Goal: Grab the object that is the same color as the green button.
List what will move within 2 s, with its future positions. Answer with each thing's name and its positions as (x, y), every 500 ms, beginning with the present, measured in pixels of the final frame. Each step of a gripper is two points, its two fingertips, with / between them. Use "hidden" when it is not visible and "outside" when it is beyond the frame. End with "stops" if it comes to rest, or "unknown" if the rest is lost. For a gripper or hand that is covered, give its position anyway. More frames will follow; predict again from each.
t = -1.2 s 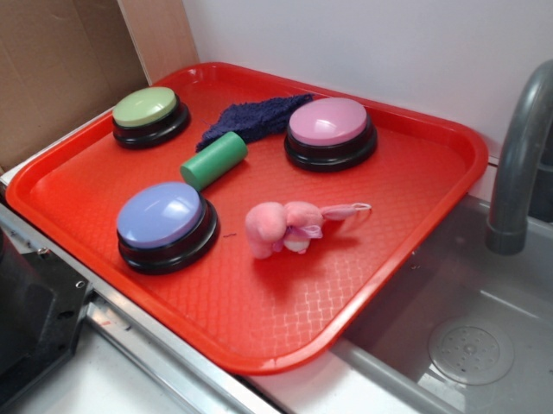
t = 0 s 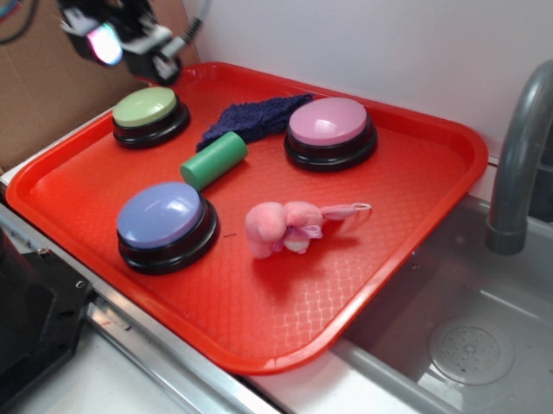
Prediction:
green cylinder: (213, 160) (213, 160) (213, 160) (204, 104) (195, 48)
robot's right gripper: (114, 62)/(161, 76) (182, 128)/(227, 140) (202, 167)/(248, 180) (195, 167)/(229, 181) (189, 77)/(224, 91)

